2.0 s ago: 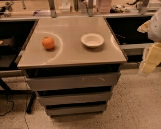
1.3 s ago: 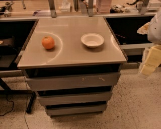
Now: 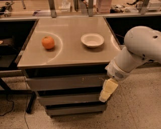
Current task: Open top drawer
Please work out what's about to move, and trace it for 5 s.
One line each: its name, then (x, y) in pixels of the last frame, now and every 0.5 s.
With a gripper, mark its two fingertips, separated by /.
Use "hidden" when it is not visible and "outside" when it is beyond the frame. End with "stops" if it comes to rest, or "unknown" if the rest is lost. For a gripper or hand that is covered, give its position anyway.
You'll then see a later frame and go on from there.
grey top drawer: (73, 77) (73, 77) (73, 77) (73, 77) (73, 77) (73, 77) (73, 77) (73, 78) (73, 79) stops
robot gripper: (102, 100)/(106, 68) (100, 100)/(104, 69) (97, 99)/(103, 70) (96, 97)/(102, 71) (95, 97)/(102, 72) (95, 97)/(102, 72) (96, 97)/(101, 72) (96, 92)/(100, 74) (97, 85)/(99, 77) (98, 85)/(99, 78) (98, 85)/(99, 78)

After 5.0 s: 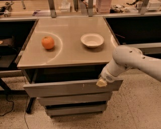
grey top drawer: (73, 80) (73, 82) (73, 84) (73, 86) (73, 87) (73, 88) (73, 88) (74, 89) (74, 90) stops
robot gripper: (98, 85)/(99, 78) (98, 86)/(99, 80) (99, 90)/(100, 84) (101, 94)/(102, 88) (102, 96)/(102, 90) (102, 97)/(102, 91) (103, 98)/(103, 91) (103, 99)/(103, 93) (103, 100)/(103, 94) (103, 100)/(103, 94) (103, 103)/(104, 97)

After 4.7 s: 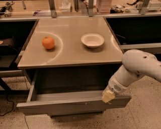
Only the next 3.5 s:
grey top drawer: (74, 90) (74, 91) (74, 93) stops
robot gripper: (103, 100)/(103, 94) (103, 105)/(104, 99) (104, 109)/(104, 104) (104, 114)/(104, 110) (105, 122)/(105, 119) (108, 118)/(108, 114) (108, 122)/(112, 104) (107, 128)/(116, 94)

